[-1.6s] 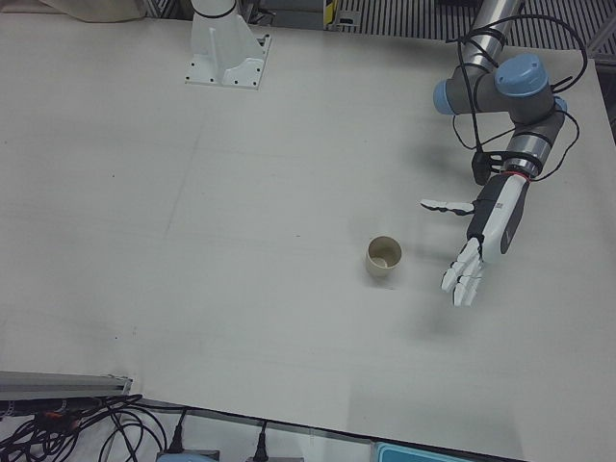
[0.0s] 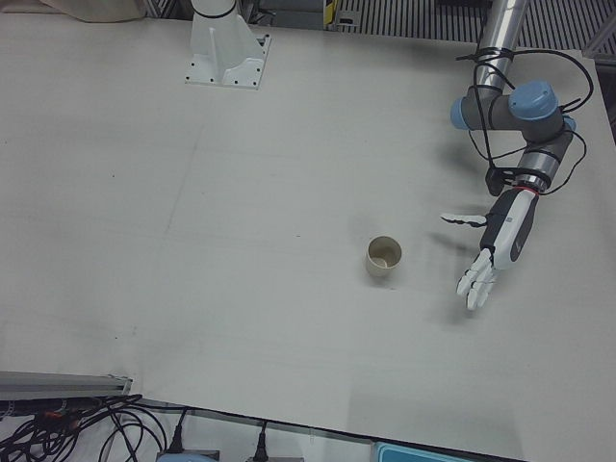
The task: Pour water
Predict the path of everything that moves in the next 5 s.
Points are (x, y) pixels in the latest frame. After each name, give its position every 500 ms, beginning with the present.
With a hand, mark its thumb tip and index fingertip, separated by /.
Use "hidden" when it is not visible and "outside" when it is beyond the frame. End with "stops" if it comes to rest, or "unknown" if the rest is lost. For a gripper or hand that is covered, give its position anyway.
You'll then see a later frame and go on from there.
beige cup: (383, 256) (383, 256) (383, 256) (383, 256) (383, 256) (383, 256) (385, 254) (391, 251) (398, 250) (410, 241) (423, 233)
white five-fingered robot hand: (441, 217)/(458, 293) (425, 219)/(434, 295) (409, 222)/(410, 297) (393, 223)/(389, 296) (383, 223)/(375, 295) (380, 224)/(371, 295) (379, 227)/(371, 281) (380, 230)/(376, 262) (384, 228)/(383, 262) (393, 226)/(395, 254) (402, 224)/(407, 247)

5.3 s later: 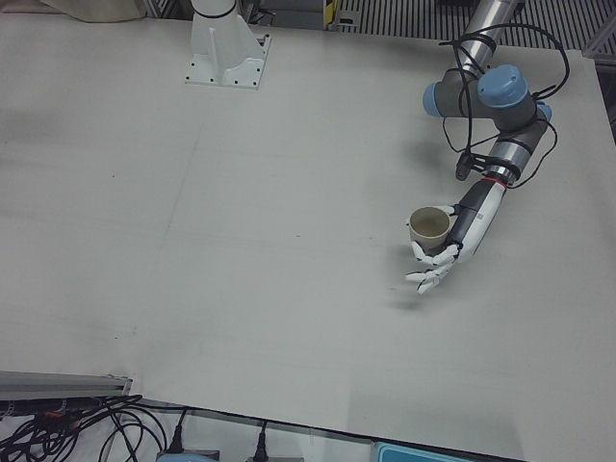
beige cup: (429, 228) (431, 229) (435, 229) (439, 228) (442, 227) (444, 225) (447, 223) (451, 223) (455, 220) (458, 219) (439, 220)
white five-fingered robot hand: (406, 223)/(413, 243) (408, 222)/(415, 243) (411, 222)/(419, 243) (415, 222)/(424, 243) (417, 220)/(427, 241) (419, 218)/(429, 239) (422, 217)/(431, 237) (425, 215)/(434, 237) (429, 213)/(439, 234) (432, 210)/(442, 232) (415, 209)/(422, 232)

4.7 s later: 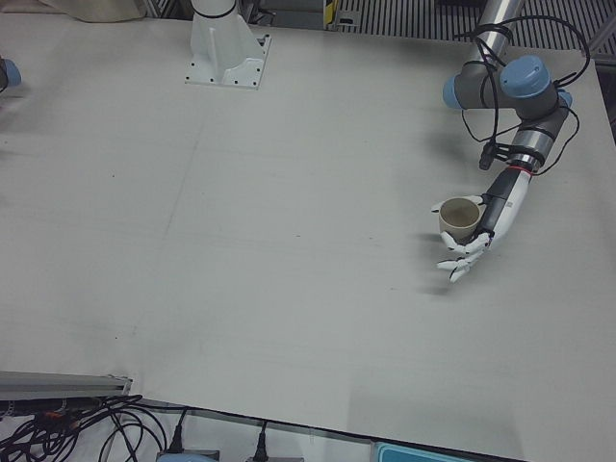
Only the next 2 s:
beige cup: (459, 219) (429, 220) (399, 220) (345, 213) (251, 195)
white five-fingered robot hand: (432, 210)/(443, 232) (407, 209)/(412, 232) (381, 208)/(381, 232) (333, 200)/(326, 224) (246, 180)/(231, 202)

